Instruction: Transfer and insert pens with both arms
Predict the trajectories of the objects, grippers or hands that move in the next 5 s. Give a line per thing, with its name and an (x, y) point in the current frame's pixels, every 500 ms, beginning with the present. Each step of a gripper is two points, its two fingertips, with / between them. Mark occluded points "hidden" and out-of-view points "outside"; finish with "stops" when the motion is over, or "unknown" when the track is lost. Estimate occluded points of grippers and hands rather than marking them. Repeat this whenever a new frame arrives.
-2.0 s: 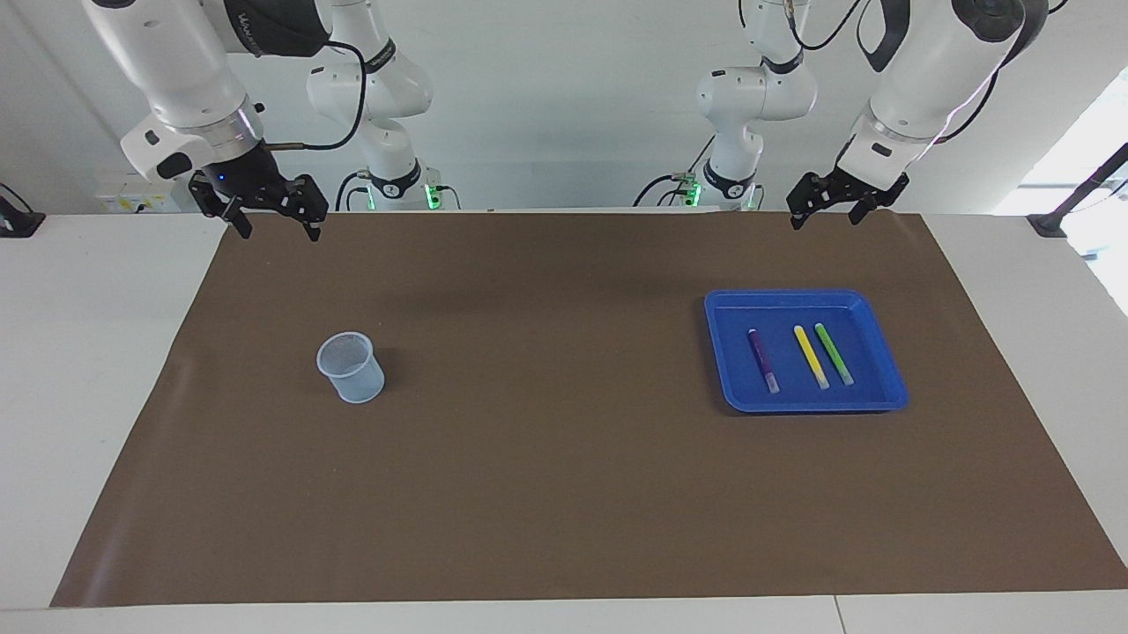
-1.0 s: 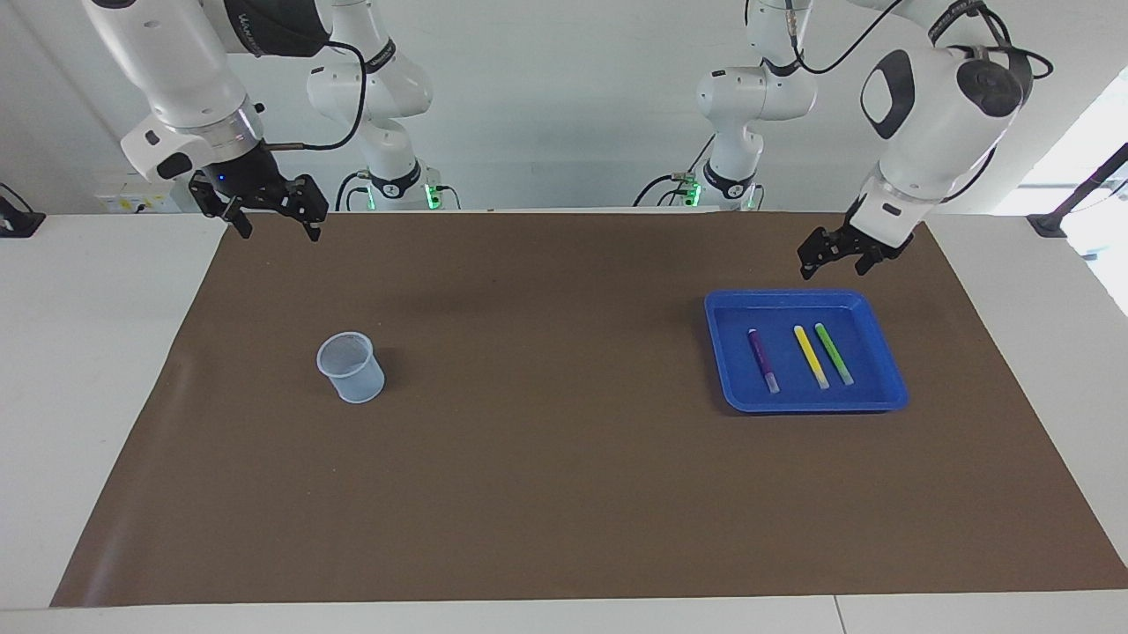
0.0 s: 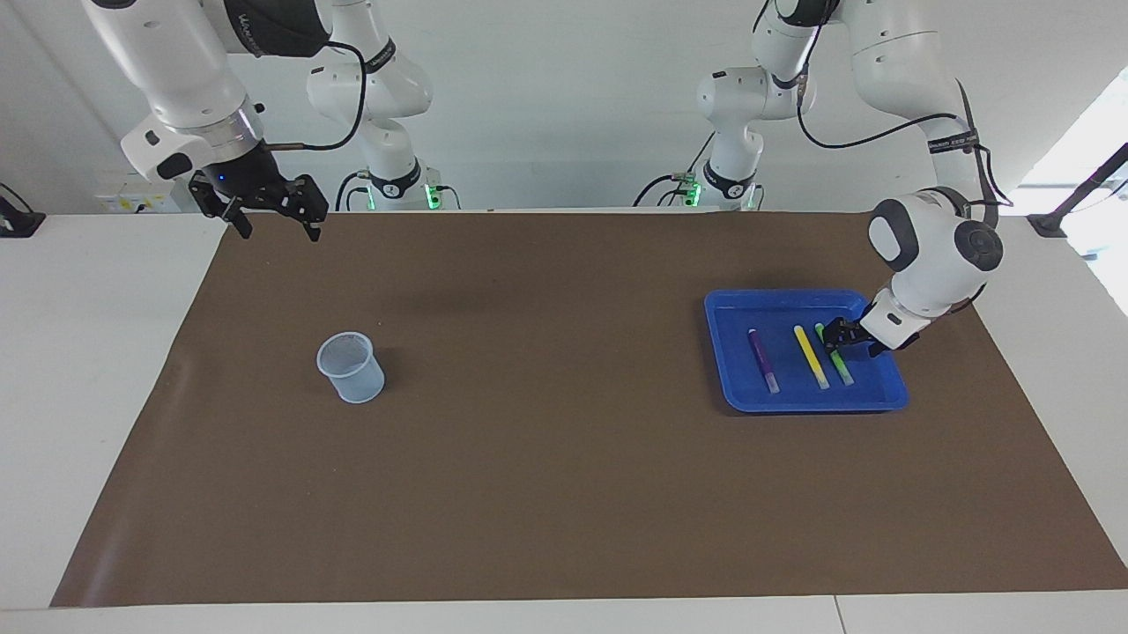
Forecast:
green pen: (834, 354) (834, 354) (835, 354) (836, 354) (842, 349) (835, 323) (766, 275) (685, 228) (614, 218) (585, 220) (583, 219)
robot's left gripper: (829, 352)/(870, 355) (825, 352)/(862, 354) (824, 356)/(849, 356) (831, 358)/(839, 358) (837, 354)/(845, 353) (836, 328)/(844, 326) (762, 283)/(766, 278) (681, 231)/(682, 224) (614, 226)/(613, 218) (587, 229)/(584, 220) (580, 226)/(577, 218)
robot's right gripper: (250, 233)/(313, 236) (250, 233)/(313, 236) (250, 233)/(313, 236) (250, 233)/(313, 236) (250, 233)/(313, 236) (250, 233)/(313, 236) (250, 233)/(313, 236) (282, 234)/(342, 231) (361, 234)/(412, 217) (457, 233)/(503, 212) (511, 230)/(559, 207)

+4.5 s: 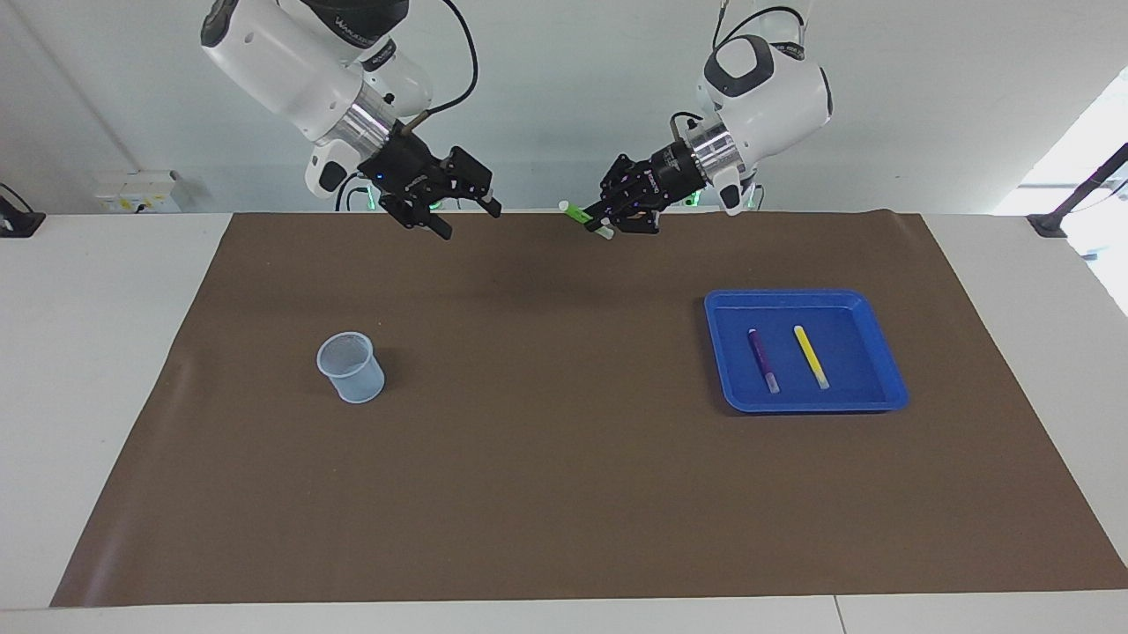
green pen: (585, 220) (583, 219) (581, 219) (580, 218) (579, 218) (562, 227) (538, 239) (439, 267) (347, 296) (323, 324) (331, 341)
robot's left gripper: (587, 228)/(584, 220) (581, 227)/(577, 218) (581, 227)/(577, 219) (581, 227)/(578, 219) (581, 228)/(578, 220) (580, 228)/(577, 219) (593, 241)/(577, 205) (627, 261)/(610, 221) (689, 277)/(685, 241) (753, 281)/(768, 256) (779, 317)/(814, 304)
robot's right gripper: (453, 234)/(498, 213) (508, 229)/(555, 206) (540, 221)/(589, 198) (537, 224)/(587, 202) (554, 223)/(578, 212) (565, 218)/(575, 214) (527, 242)/(537, 238) (424, 281)/(435, 278) (329, 293)/(341, 290) (309, 317)/(321, 314) (321, 336)/(332, 333)

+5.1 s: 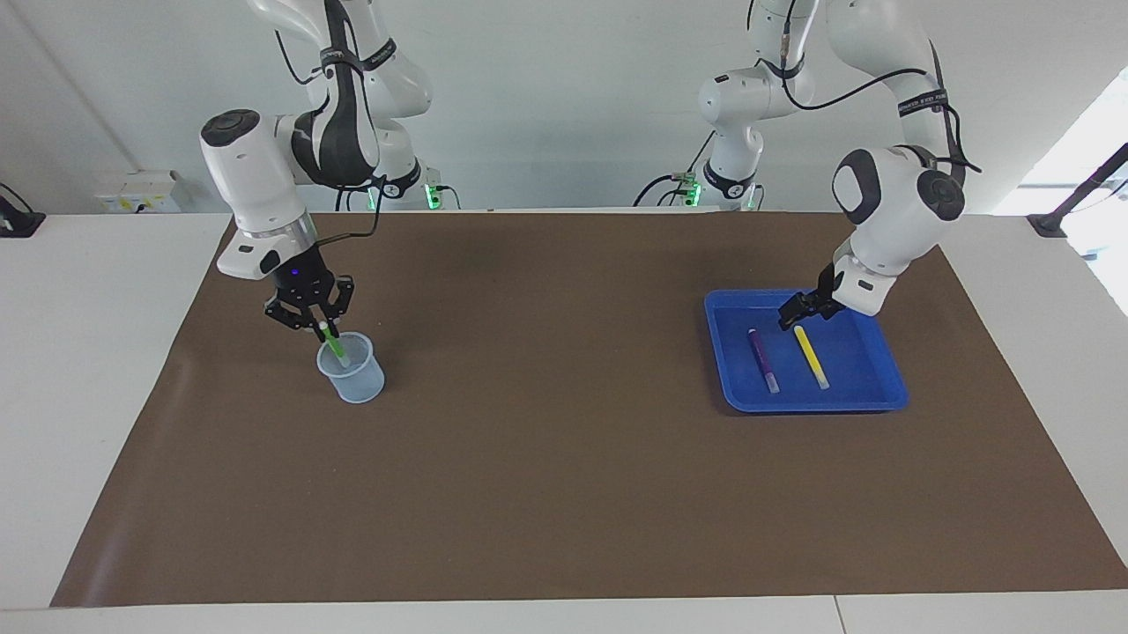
yellow pen: (811, 358) (811, 358) (811, 358) (811, 358) (816, 354) (811, 335) (776, 301) (701, 261) (624, 239) (576, 230) (546, 224)
robot's left gripper: (784, 328)/(822, 318) (791, 356)/(829, 353) (795, 362)/(824, 361) (805, 363)/(812, 362) (813, 361)/(821, 361) (822, 346)/(830, 345) (787, 310)/(793, 307) (697, 266)/(700, 260) (631, 246)/(631, 238) (564, 237)/(563, 229) (544, 230)/(542, 223)
robot's right gripper: (324, 339)/(335, 336) (329, 345)/(339, 342) (313, 349)/(352, 336) (295, 345)/(350, 328) (267, 305)/(327, 299) (259, 269)/(321, 270) (263, 262)/(324, 265) (267, 262)/(328, 265) (333, 248)/(389, 239) (427, 240)/(475, 216) (492, 237)/(541, 214)

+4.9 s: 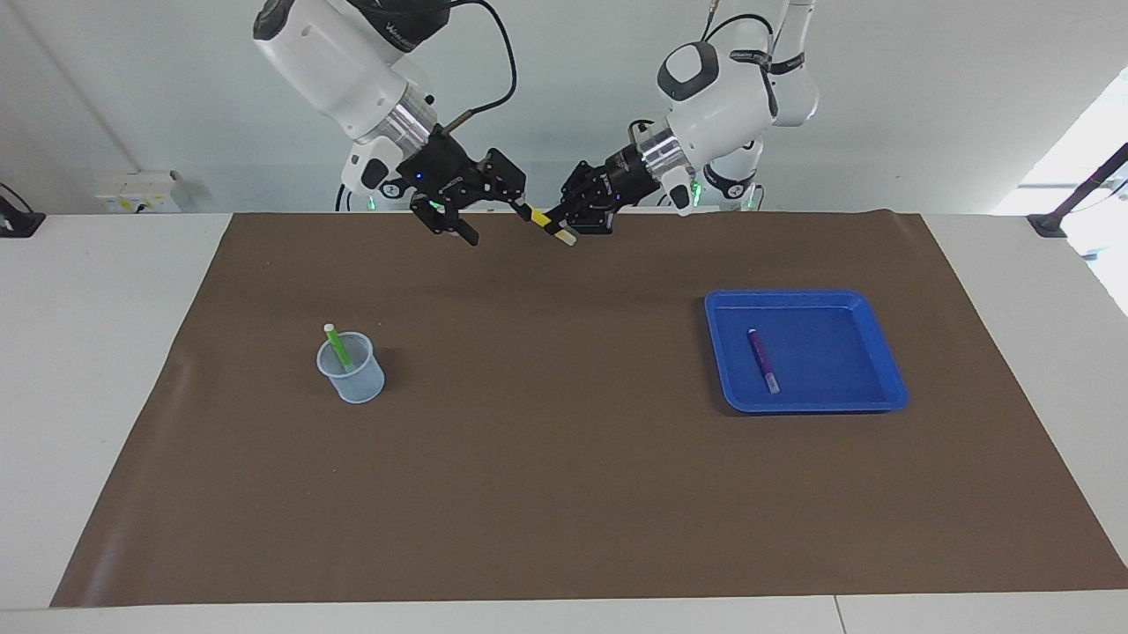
yellow pen: (546, 224) (545, 224) (545, 224) (541, 225) (508, 243) (413, 294) (372, 319) (341, 339) (338, 353) (344, 365) (349, 371)
robot's left gripper: (546, 231)/(544, 224) (545, 231)/(542, 224) (546, 233)/(543, 225) (546, 233)/(543, 225) (553, 243)/(544, 218) (607, 273)/(585, 229) (692, 290)/(680, 248) (776, 283)/(782, 252) (776, 310)/(810, 295) (757, 342)/(799, 336) (741, 358)/(779, 356)
robot's right gripper: (480, 240)/(529, 218) (500, 219)/(549, 196) (506, 218)/(546, 199) (525, 216)/(534, 211) (491, 235)/(501, 232) (401, 284)/(411, 281) (337, 313)/(347, 309) (326, 330)/(336, 326) (328, 354)/(339, 350) (331, 363)/(341, 358) (306, 368)/(355, 346)

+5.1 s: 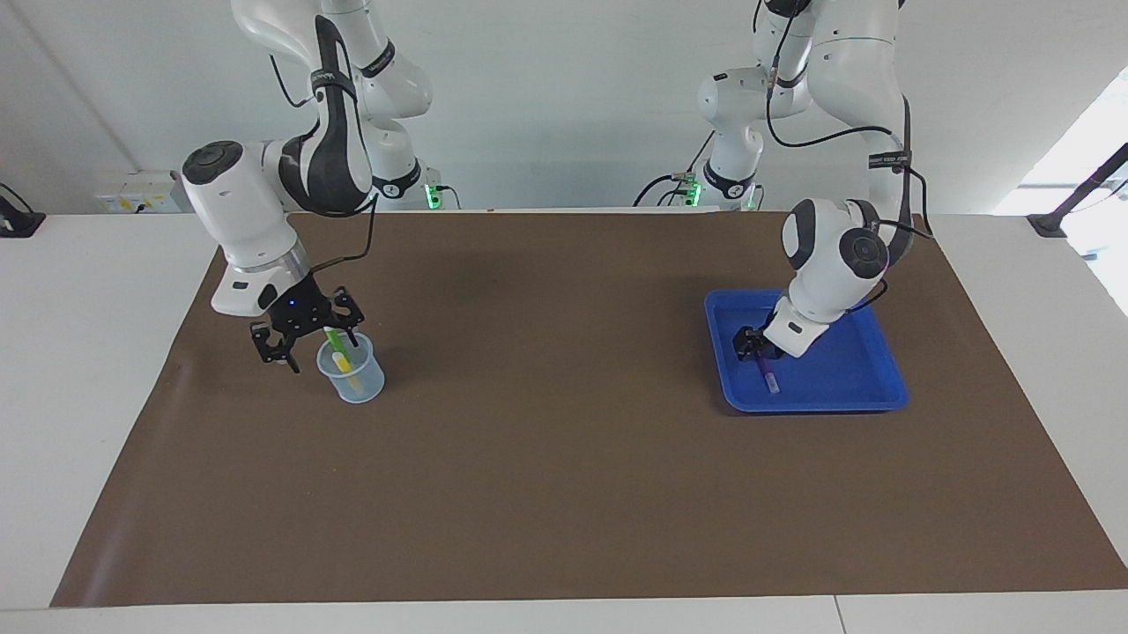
purple pen: (763, 361) (765, 361) (772, 356) (784, 325) (717, 278) (629, 246) (555, 233) (531, 227) stops
robot's left gripper: (740, 360)/(776, 357) (759, 362)/(766, 361) (769, 358)/(777, 357) (777, 325)/(784, 323) (719, 282)/(722, 276) (627, 245)/(628, 237) (534, 236)/(533, 228) (528, 233)/(525, 225) stops
robot's right gripper: (298, 369)/(352, 345) (270, 344)/(329, 329) (247, 291)/(310, 286) (264, 247)/(328, 246) (257, 240)/(321, 240) (250, 236)/(314, 236) (334, 228)/(393, 215) (406, 225)/(458, 200) (468, 229)/(519, 202) (492, 223)/(539, 200) (510, 219)/(526, 212)

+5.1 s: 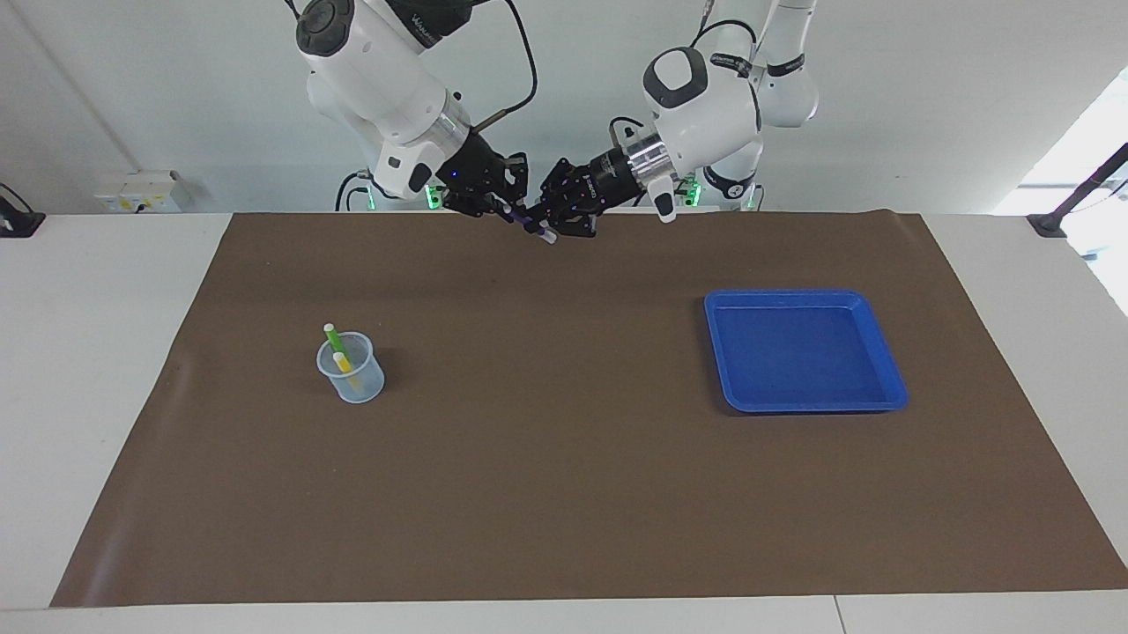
purple pen: (527, 222) (520, 224) (436, 261) (372, 300) (346, 320) (339, 333) (339, 346) (344, 351) (349, 352) stops
robot's left gripper: (525, 230)/(523, 221) (527, 231)/(523, 219) (553, 254)/(533, 208) (617, 290)/(587, 243) (693, 320)/(653, 276) (748, 334)/(700, 293) (756, 337)/(705, 298) (789, 346)/(732, 313) (766, 347)/(716, 312) (730, 315)/(715, 276) (744, 293)/(765, 262)
robot's right gripper: (512, 218)/(523, 213) (510, 219)/(521, 215) (426, 257)/(437, 254) (346, 301)/(358, 298) (335, 312)/(346, 309) (327, 328)/(338, 324) (331, 347)/(342, 344) (337, 351)/(347, 347) (324, 355)/(359, 342) (300, 352)/(357, 332) (260, 308)/(323, 299)

